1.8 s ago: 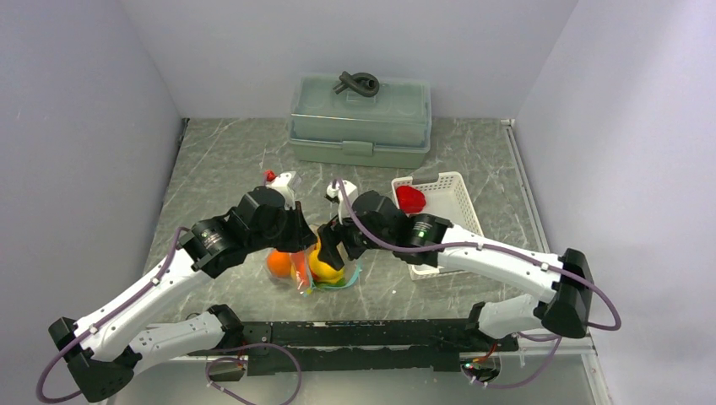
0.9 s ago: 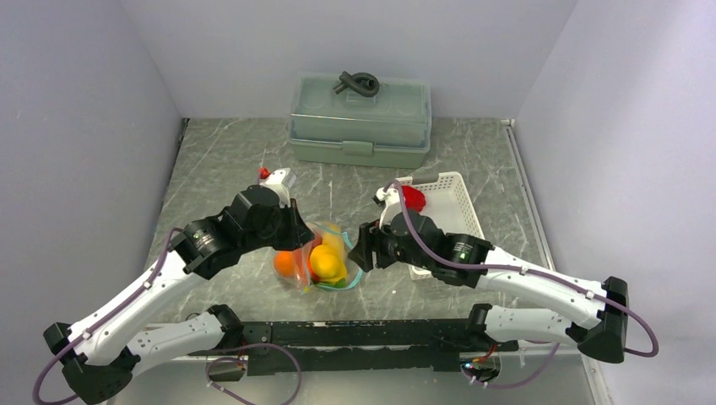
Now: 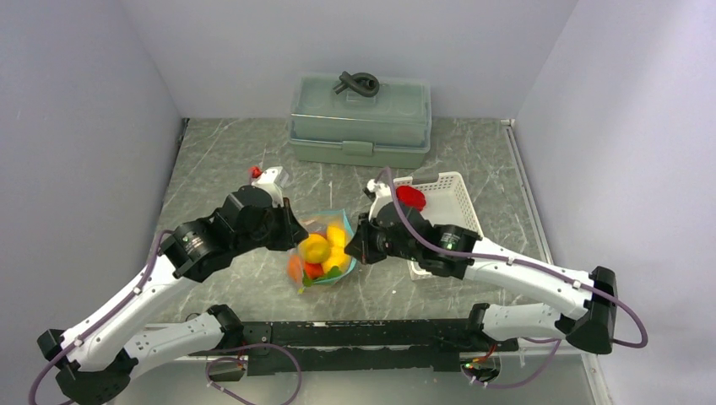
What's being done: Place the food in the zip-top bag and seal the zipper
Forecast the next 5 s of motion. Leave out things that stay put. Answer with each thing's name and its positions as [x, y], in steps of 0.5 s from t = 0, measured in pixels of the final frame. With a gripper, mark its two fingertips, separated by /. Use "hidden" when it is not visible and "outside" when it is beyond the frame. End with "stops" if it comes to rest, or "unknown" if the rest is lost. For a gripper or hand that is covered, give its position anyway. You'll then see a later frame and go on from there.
clear zip-top bag with blue zipper: [321, 251] [323, 235] [326, 232] [326, 234] [319, 244] [311, 246] [302, 249] [298, 248] stops
yellow lemon: [314, 248] [309, 235] [314, 225] [313, 224] [304, 233] [301, 232] [299, 232] [297, 229] stops
yellow bell pepper: [336, 261] [337, 232] [340, 221] [339, 220] [332, 233] [325, 242] [317, 251] [315, 249] stops
round orange: [299, 267] hidden hidden [326, 262] [303, 270] [290, 262] [277, 255] [270, 252] [267, 253] stops
carrot with green leaves: [312, 272] [319, 257] [324, 250] [322, 249] [311, 255] [300, 256] [290, 256] stops
robot's left gripper: [307, 233]/[307, 233] [297, 230]/[297, 230] [297, 241]/[297, 241] [294, 227]/[294, 227] [291, 228]/[291, 228] [282, 221]/[282, 221] stops
robot's right gripper: [346, 249]/[346, 249] [349, 217]/[349, 217] [357, 226]/[357, 226] [353, 201]/[353, 201] [353, 217]/[353, 217] [352, 209]/[367, 204] [392, 189]/[416, 185] [405, 195]/[435, 197] [402, 192]/[429, 196] stops

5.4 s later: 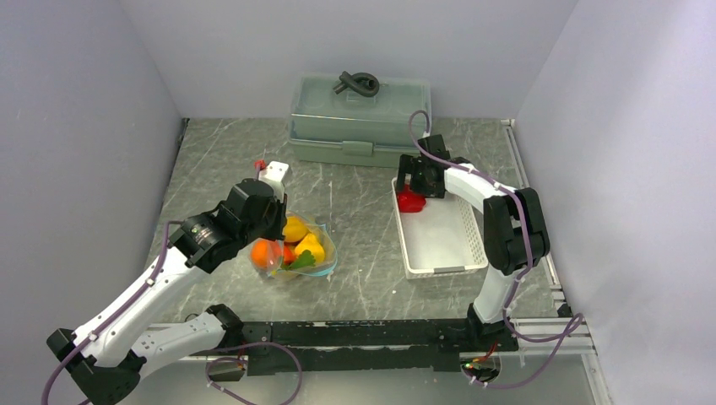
red bell pepper: [411, 200] [414, 205] [418, 213] [433, 232] [450, 252] [448, 251] [446, 251] [444, 251] [439, 245] [418, 230] [376, 210]
robot's right gripper: [397, 191]/[424, 196] [401, 196]/[427, 201] [407, 190]/[435, 194] [379, 197]/[389, 195] [383, 199]/[402, 196] [407, 210]/[441, 211] [426, 227]/[460, 234] [432, 239]/[464, 247] [434, 240]/[456, 245] [420, 212]/[443, 218] [364, 205]/[384, 200]

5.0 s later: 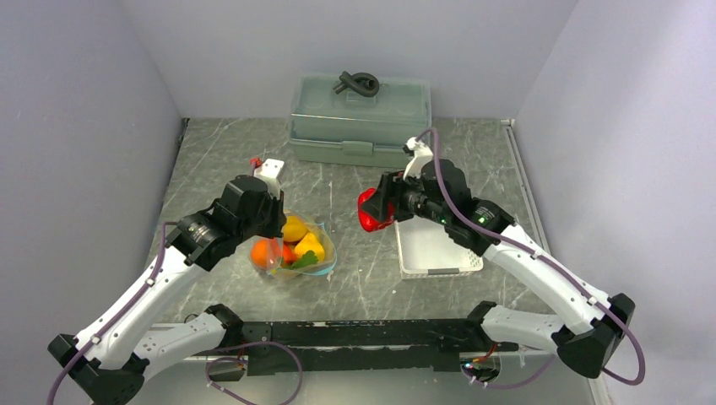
clear zip-top bag with blue zipper: [294, 248] [294, 248] [294, 248] [294, 248] [295, 246] [296, 246] [296, 246] [296, 246] [301, 242] [310, 235] [322, 238]
red bell pepper: [375, 209] [332, 225] [309, 236] [308, 243] [310, 244] [315, 244] [317, 245] [317, 244] [313, 245] [307, 246] [318, 247]
yellow lemon: [293, 229] [293, 229] [293, 229] [292, 229] [292, 229] [292, 228] [292, 228] [293, 228] [297, 224] [305, 218] [311, 228]
yellow bell pepper: [310, 248] [310, 248] [310, 248] hidden hidden [309, 246] [309, 246] [309, 246] [313, 240] [320, 229] [328, 224]
round orange: [264, 254] [264, 254] [264, 254] [263, 256] [264, 259] [264, 260] [264, 260] [264, 260] hidden hidden [324, 278]
carrot with green leaves: [286, 255] [286, 255] [286, 255] [285, 254] [284, 254] [285, 254] [285, 254] [285, 254] [290, 258] [302, 264] [324, 267]
robot's left gripper: [285, 219]/[285, 219] [286, 219]/[286, 219] [287, 220]/[287, 220] [288, 221]/[288, 221] [288, 220]/[288, 220] [287, 220]/[287, 220] [287, 220]/[287, 220] [287, 220]/[287, 220] [289, 221]/[289, 221] [291, 226]/[291, 226] [300, 236]/[300, 236]
robot's right gripper: [363, 205]/[383, 200] [317, 227]/[334, 214] [295, 239]/[311, 223] [293, 243]/[310, 228] [293, 237]/[313, 223] [292, 226]/[321, 209] [321, 233]/[344, 226] [338, 242]/[346, 240] [339, 240]/[339, 240] [330, 218]/[330, 218] [333, 204]/[333, 204]

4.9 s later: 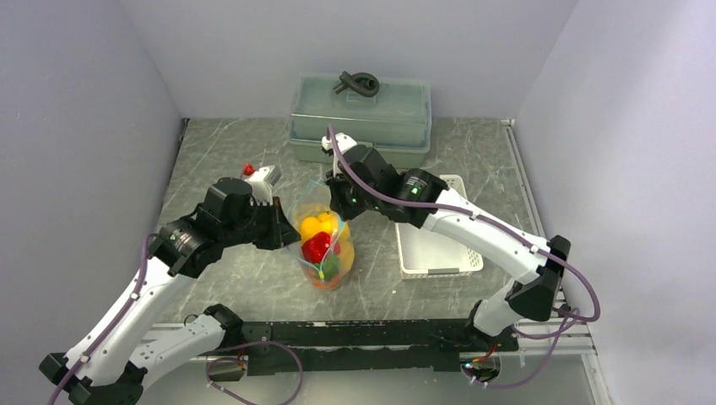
clear zip-top bag with blue zipper: [322, 238] [322, 240] [321, 242] [320, 242] [319, 244] [318, 246] [315, 248] [315, 248] [313, 248] [316, 261] [319, 279]
red bell pepper: [318, 247] [319, 245] [321, 243] [322, 242] [320, 244] [319, 245] [317, 246] [316, 246] [313, 249] [318, 261] [321, 277]
yellow lemon: [311, 228] [311, 229] [311, 230] [309, 230] [307, 231] [306, 232] [302, 232] [302, 232] [299, 235] [300, 257] [301, 286]
yellow bell pepper: [328, 224] [328, 224] [328, 225] [327, 226] [324, 229] [321, 233] [319, 234] [318, 234] hidden hidden [313, 260]
round orange: [324, 277] [321, 279] [319, 280] [316, 281] [311, 282] [306, 283] [300, 284] [299, 284] [303, 289] [328, 303] [350, 319]
carrot with green leaves: [324, 267] [321, 267] [318, 266] [315, 266] [311, 267] [307, 267] [303, 267] [302, 268] [304, 271] [322, 285] [339, 303]
robot's left gripper: [300, 236]/[300, 236] [308, 242]/[308, 242] [308, 238]/[308, 238] [308, 234]/[308, 234] [306, 232]/[306, 232] [304, 232]/[304, 232] [302, 233]/[302, 233] [302, 233]/[302, 233] [296, 234]/[299, 233] [274, 222]/[293, 218] [275, 217]/[298, 232]
robot's right gripper: [333, 206]/[333, 206] [330, 208]/[333, 206] [326, 205]/[347, 192] [337, 244]/[356, 229] [329, 272]/[351, 254] [318, 267]/[340, 252] [313, 276]/[337, 261] [316, 272]/[331, 264] [322, 263]/[324, 262] [334, 258]/[335, 256] [339, 275]/[339, 273]

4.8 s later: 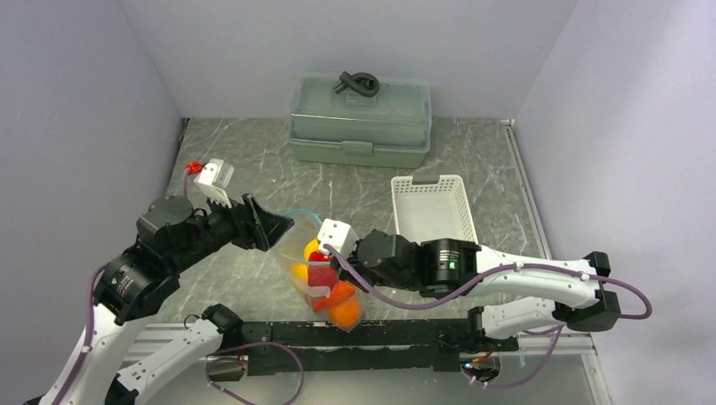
clear zip-top bag with blue zipper: [319, 270] [318, 301] [317, 312] [316, 309] [312, 306] [309, 299] [307, 294] [307, 293] [308, 292] [314, 296] [321, 301]
red bell pepper: [321, 270] [320, 296] [315, 304] [309, 296] [307, 295] [306, 292] [304, 291] [305, 290] [306, 288] [310, 290] [314, 293]
yellow lemon: [301, 273] [300, 315] [294, 324] [288, 316] [289, 313] [288, 309] [288, 310] [288, 309] [290, 308] [296, 312] [306, 315]
yellow bell pepper: [315, 252] [308, 281] [299, 289] [294, 277] hidden [291, 291] [287, 290] [287, 289] [288, 288] [294, 290] [301, 292]
round orange: [346, 312] [358, 334] [354, 339] [348, 330] [348, 326] [348, 317] [347, 311] [348, 310] [351, 308] [357, 315] [364, 321]
carrot with green leaves: [336, 295] [344, 320] [339, 324] [331, 314] [331, 312] [332, 306] [331, 300] [333, 298] [335, 297] [339, 302] [343, 306]
robot's left gripper: [269, 212]/[293, 219] [297, 235]/[305, 267] [318, 259]/[309, 294] [315, 266]/[307, 298] [311, 268]/[310, 281] [312, 272]/[312, 272] [310, 270]/[310, 270] [312, 269]/[312, 269] [312, 268]/[312, 268] [312, 267]/[312, 269] [320, 251]/[319, 271]
robot's right gripper: [337, 269]/[337, 267] [339, 293]/[339, 290] [330, 300]/[329, 298] [320, 284]/[320, 282] [321, 284]/[321, 282] [323, 281]/[323, 277] [336, 286]/[338, 261] [331, 274]/[335, 251] [328, 274]/[329, 264] [328, 271]/[328, 271] [326, 278]/[326, 278]

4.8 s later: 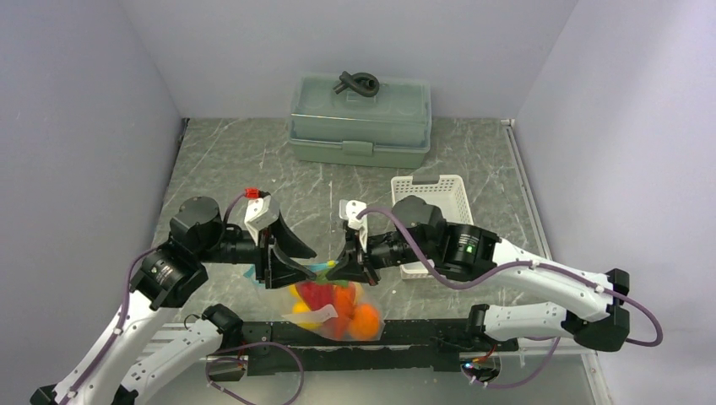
clear zip-top bag with blue zipper: [322, 301] [319, 300] [319, 299] [319, 299] [321, 295] [331, 288] [346, 277] [354, 267] [361, 257] [366, 252] [366, 253]
red bell pepper: [315, 293] [312, 293] [310, 292] [310, 292] [313, 289] [327, 282] [341, 272] [350, 260] [357, 248] [363, 242] [363, 242]
yellow lemon: [305, 314] [307, 315] [307, 315] [307, 315] [308, 313] [319, 306] [335, 301] [342, 291] [347, 282] [354, 274] [354, 270]
yellow bell pepper: [302, 292] [300, 291] [299, 289] [299, 286] [300, 283] [309, 279] [318, 276] [323, 265] [329, 256] [337, 245] [342, 239]
round orange: [364, 322] [364, 319] [362, 318] [362, 317] [367, 313] [378, 304] [393, 287] [398, 278] [402, 272] [410, 269] [410, 276]
carrot with green leaves: [343, 307] [341, 304] [339, 303] [339, 303] [342, 300] [356, 293] [374, 281] [382, 270] [390, 261] stops
robot's left gripper: [316, 254]/[316, 274] [324, 251]/[323, 268] [323, 259]/[322, 267] [323, 262]/[323, 263] [321, 262]/[321, 262] [320, 261]/[320, 261] [312, 259]/[312, 259] [302, 261]/[302, 261] [289, 259]/[289, 259] [286, 256]/[286, 256] [270, 230]/[287, 248]
robot's right gripper: [327, 275]/[327, 275] [323, 277]/[323, 276] [319, 275]/[319, 274] [319, 275]/[319, 274] [324, 270]/[324, 270] [340, 259]/[340, 259] [361, 243]/[361, 243] [373, 228]/[373, 228] [386, 215]/[386, 214] [394, 212]/[394, 212] [385, 219]/[385, 218]

